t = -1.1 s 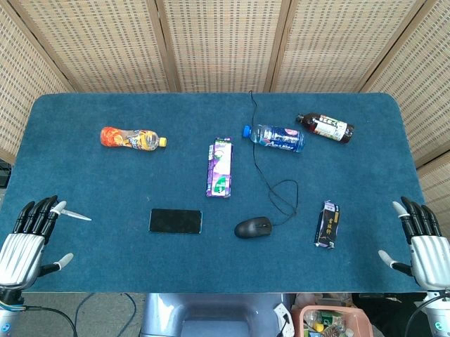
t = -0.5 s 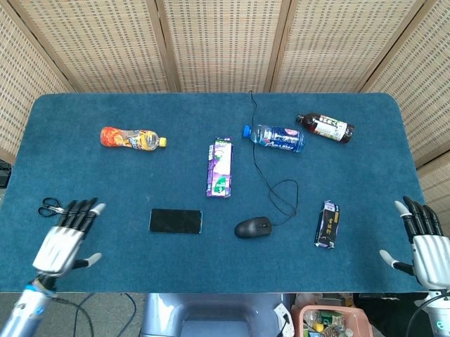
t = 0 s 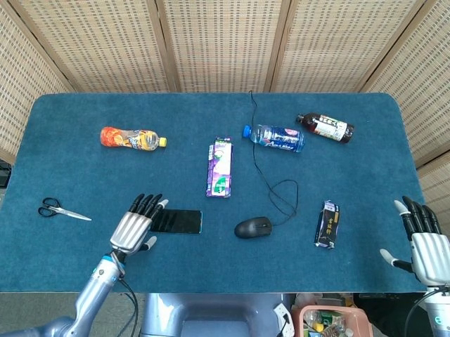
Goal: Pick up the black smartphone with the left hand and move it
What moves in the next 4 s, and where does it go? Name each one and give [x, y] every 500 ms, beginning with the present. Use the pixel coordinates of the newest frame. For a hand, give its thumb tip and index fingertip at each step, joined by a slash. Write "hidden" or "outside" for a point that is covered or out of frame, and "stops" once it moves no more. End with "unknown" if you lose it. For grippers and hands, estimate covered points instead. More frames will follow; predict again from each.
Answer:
smartphone with light blue back: [176, 221] [176, 221] [176, 221] [176, 220] [174, 210] [177, 198] [179, 182] [184, 178] [184, 178]
left robot hand: [155, 237]/[167, 200] [167, 237]/[179, 201] [173, 236]/[184, 201] [175, 234]/[182, 206] [172, 220]/[178, 203] [173, 206]/[178, 190] [176, 182]/[179, 168] [179, 180]/[185, 150] [156, 178]/[158, 136]

